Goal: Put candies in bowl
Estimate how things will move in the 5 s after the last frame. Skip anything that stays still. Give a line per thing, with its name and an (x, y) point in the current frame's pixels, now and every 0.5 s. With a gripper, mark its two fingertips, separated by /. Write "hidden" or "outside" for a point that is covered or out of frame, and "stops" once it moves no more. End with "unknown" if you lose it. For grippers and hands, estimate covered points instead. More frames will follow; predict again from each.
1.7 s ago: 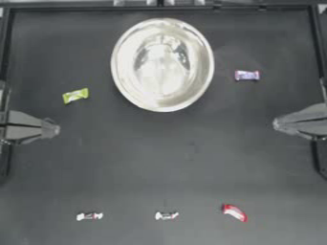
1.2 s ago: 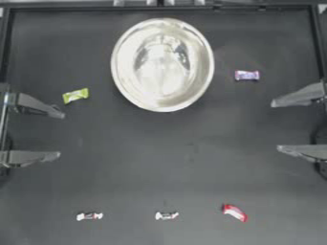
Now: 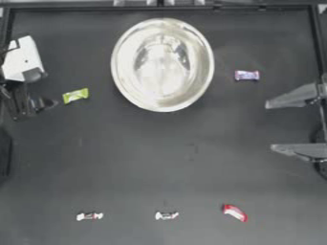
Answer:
green wrapped candy: (76, 96) (76, 96) (76, 96) (76, 96) (76, 96) (76, 96) (72, 97) (83, 69) (120, 53) (152, 43) (163, 53)
robot's left gripper: (43, 68)/(55, 101) (53, 63)/(63, 95) (62, 66)/(71, 96) (67, 70)/(75, 98) (72, 75)/(79, 103) (78, 75)/(85, 101) (79, 90)/(80, 96) (90, 64)/(92, 71) (127, 37)/(129, 45) (161, 36)/(162, 44) (164, 32)/(169, 64)
robot's right gripper: (272, 152)/(265, 103) (269, 148)/(263, 101) (269, 148)/(263, 101) (269, 148)/(262, 101) (264, 150)/(257, 103) stops

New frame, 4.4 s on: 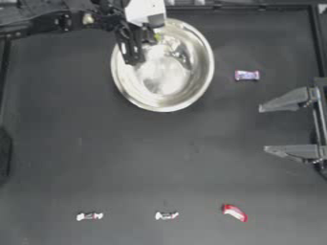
green wrapped candy: (150, 41) (161, 51) (171, 61) (180, 70) stops
robot's left gripper: (158, 35)/(159, 43) (164, 34)/(168, 62) (159, 31)/(164, 64) (124, 41)/(128, 80) (70, 75)/(71, 118) (65, 95)/(63, 136) (65, 98)/(63, 139) stops
robot's right gripper: (263, 148)/(258, 102) (263, 148)/(258, 103) (263, 148)/(257, 103) (261, 144)/(257, 100) (260, 143)/(256, 100) (260, 98)/(270, 59) (268, 68)/(281, 32) (256, 69)/(263, 38) (248, 77)/(254, 49) (242, 80)/(248, 53) (240, 82)/(245, 56)

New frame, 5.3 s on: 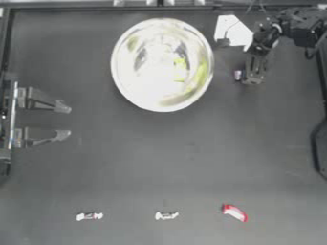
purple wrapped candy: (247, 75) (249, 72) (243, 63) (216, 40) (186, 44) (173, 52) (169, 55) stops
robot's left gripper: (66, 99)/(64, 138) (66, 98)/(64, 137) (66, 98)/(64, 137) (66, 98)/(64, 136) (66, 97)/(65, 135) (65, 97)/(65, 136) (65, 98)/(65, 136) (63, 98)/(62, 136) (63, 98)/(62, 137) (63, 102)/(61, 141) (68, 119)/(60, 158)
robot's right gripper: (240, 84)/(245, 58) (244, 81)/(245, 74) (243, 64)/(245, 55) (213, 44)/(216, 34) (183, 48)/(185, 38) (167, 59)/(168, 49) (160, 73)/(167, 43) (174, 70)/(179, 37) (223, 99)/(225, 60) (258, 126)/(257, 84) (268, 129)/(266, 88)

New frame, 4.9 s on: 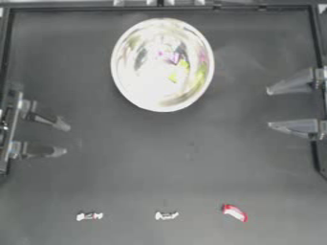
brown and white wrapped candy: (90, 216) (90, 216) (90, 216) (90, 216) hidden hidden hidden hidden hidden (100, 196) (107, 127)
robot's left gripper: (65, 115)/(58, 155) (73, 141)/(65, 179) (75, 164)/(70, 206) (82, 184)/(77, 225) (89, 195)/(85, 235) (90, 201)/(87, 240) (92, 202)/(89, 240) (93, 204)/(91, 239) (93, 216)/(92, 226) (105, 198)/(104, 208) (108, 123)/(108, 133)
robot's right gripper: (267, 129)/(265, 87) (273, 130)/(271, 89) stops

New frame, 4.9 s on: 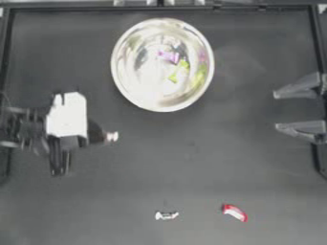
brown and white wrapped candy: (105, 137) (120, 77) (137, 51) (147, 50) (159, 58) (168, 72) stops
robot's left gripper: (107, 134)/(107, 145) (124, 67)/(126, 77) (139, 41)/(142, 50) (152, 38)/(155, 46) (149, 28)/(163, 58) (137, 29)/(150, 63) (106, 81)/(110, 123) (77, 103)/(76, 145) (66, 106)/(64, 148) (59, 105)/(56, 148) (58, 107)/(56, 149)
robot's right gripper: (274, 131)/(272, 91) (273, 129)/(272, 89) (273, 126)/(272, 87) (276, 125)/(276, 85) (278, 126)/(278, 86) (278, 126)/(278, 87) (280, 137)/(276, 97) (273, 151)/(267, 114) (273, 171)/(276, 133) (255, 206)/(263, 167) (236, 222)/(247, 185)

